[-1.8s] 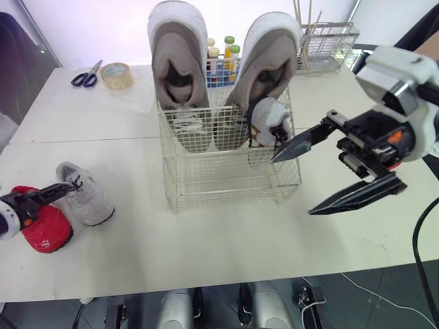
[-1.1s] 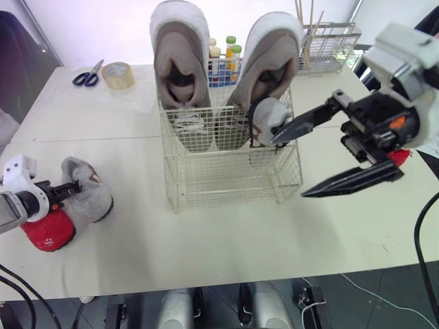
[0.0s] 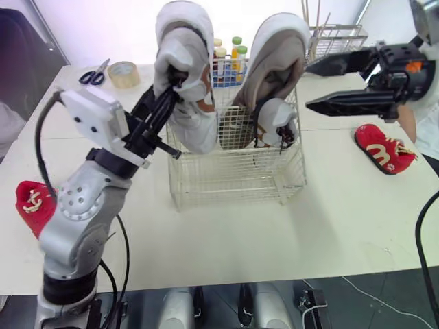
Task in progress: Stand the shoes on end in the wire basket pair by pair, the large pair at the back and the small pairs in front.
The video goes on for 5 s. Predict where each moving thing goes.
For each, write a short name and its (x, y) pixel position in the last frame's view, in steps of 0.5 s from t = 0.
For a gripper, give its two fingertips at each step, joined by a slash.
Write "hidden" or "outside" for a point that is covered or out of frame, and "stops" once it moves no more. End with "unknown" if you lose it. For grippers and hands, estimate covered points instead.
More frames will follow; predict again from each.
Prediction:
small white shoe: (187, 90) (198, 99) (193, 128) (194, 133) (194, 135) (192, 136) (189, 137) stops
small red shoe: (385, 150) (385, 150) (385, 150) (385, 150) (385, 150) (383, 150) (380, 148) (377, 146) (375, 146) stops
left gripper: (167, 82)/(176, 86) (182, 91)/(192, 96) (178, 122)/(188, 126) (156, 133)/(180, 143) (154, 135)/(184, 151) (202, 164)/(233, 191) (219, 183)/(250, 212) (211, 187)/(242, 214) (203, 188)/(234, 213) (201, 189)/(232, 214) (199, 190)/(230, 214)
right gripper: (305, 69)/(305, 105) (292, 128)/(296, 165) (292, 125)/(294, 162) (287, 123)/(290, 158) (349, 90)/(366, 97) (398, 119)/(431, 117) (391, 155)/(423, 156) (373, 153)/(403, 151) (365, 158)/(394, 151) (372, 156)/(392, 150) (378, 156)/(388, 151)

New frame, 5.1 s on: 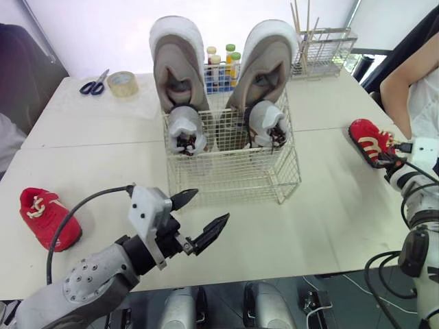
small red shoe: (373, 144) hidden (245, 91) (216, 182) (213, 186) (212, 150) (211, 114) (212, 87) (218, 92) (223, 100) (226, 114)
left gripper: (199, 190)/(230, 214) (186, 182)/(212, 203) (144, 168)/(158, 183) (166, 152)/(164, 178) (195, 165)/(201, 190) (195, 145)/(201, 160) (194, 126)/(201, 130) (195, 111)/(202, 107) (200, 116)/(208, 113) (205, 123)/(214, 122) (208, 134)/(216, 134)
right gripper: (379, 156)/(388, 151) outside (309, 57)/(306, 71) (259, 117)/(272, 141) (251, 121)/(267, 142) (250, 109)/(261, 124) (249, 96)/(256, 106) (249, 86)/(253, 89) (252, 82)/(257, 79) (257, 76)/(261, 67) (261, 74)/(266, 66)

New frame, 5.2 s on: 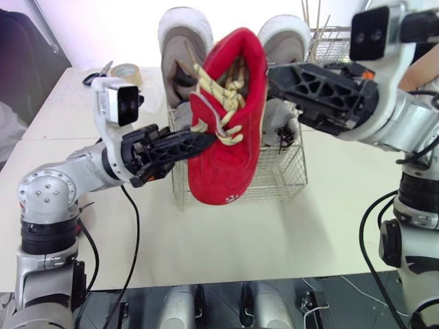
small red shoe: (227, 119) (228, 119) (235, 122) (260, 116) (271, 131) (270, 148) (273, 156) (276, 161) (282, 160) (280, 160) (278, 160)
small red shoe: (51, 214) (51, 214) (51, 214) (51, 214) (51, 214) (51, 214) (51, 214) (51, 214) (51, 214) (48, 216) (43, 219)
left gripper: (209, 137)/(217, 137) (210, 136)/(219, 136) (206, 128)/(213, 142) (185, 132)/(189, 151) (174, 138)/(177, 157) (176, 137)/(179, 155) (177, 135)/(180, 151) (177, 133)/(180, 148) (176, 139)/(179, 152) outside outside
right gripper: (262, 77)/(268, 69) (263, 88)/(256, 101) (264, 90)/(257, 100) (289, 92)/(283, 101) (297, 107)/(292, 120) (292, 123)/(286, 140) (293, 135)/(285, 154) (298, 141)/(289, 163) (318, 129)/(315, 154) (290, 116)/(313, 155) (250, 102)/(303, 160)

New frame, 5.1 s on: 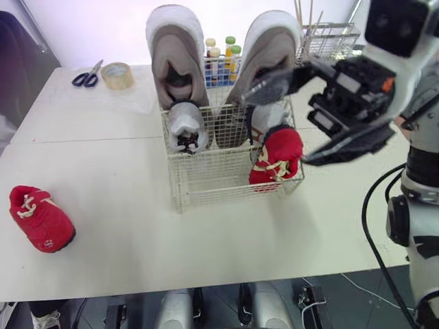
small white shoe: (188, 134) (188, 134) (188, 134) (188, 134) (188, 134) (193, 134) (196, 134) stops
small red shoe: (42, 219) (38, 223) (45, 217) (99, 150) (153, 82) (202, 58) (244, 76) (246, 81) (243, 91) (238, 111) (234, 130)
left gripper: outside (7, 229)/(14, 226) (34, 212)/(40, 212) (79, 138)/(89, 140) (124, 63)/(138, 67) (172, 45)/(186, 52) (208, 77)/(223, 86) (211, 80)/(225, 91) (209, 88)/(223, 99) (209, 107)/(220, 119) (209, 126)/(218, 138)
right gripper: (241, 99)/(301, 160) (250, 148)/(307, 202) (263, 158)/(313, 212) (268, 133)/(303, 180) (273, 109)/(292, 148) (296, 95)/(302, 127) (315, 110)/(318, 134) (315, 112)/(317, 133) (315, 114)/(317, 135) (316, 123)/(319, 142) (318, 131)/(322, 149)

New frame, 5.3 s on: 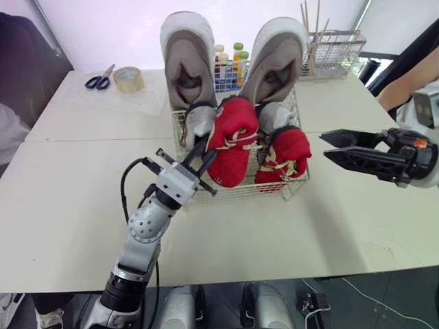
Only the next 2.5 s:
small red shoe: (232, 141) (233, 141) (228, 149) (219, 165) stops
left gripper: (209, 137)/(217, 150) (210, 136)/(218, 151) (205, 136)/(222, 165) (182, 153)/(209, 184) (142, 158)/(171, 178) (102, 164)/(133, 171)
right gripper: (319, 136)/(323, 153) (324, 172)/(325, 191) (320, 168)/(322, 186) (309, 164)/(311, 183) (312, 158)/(318, 176) (316, 153)/(324, 169)

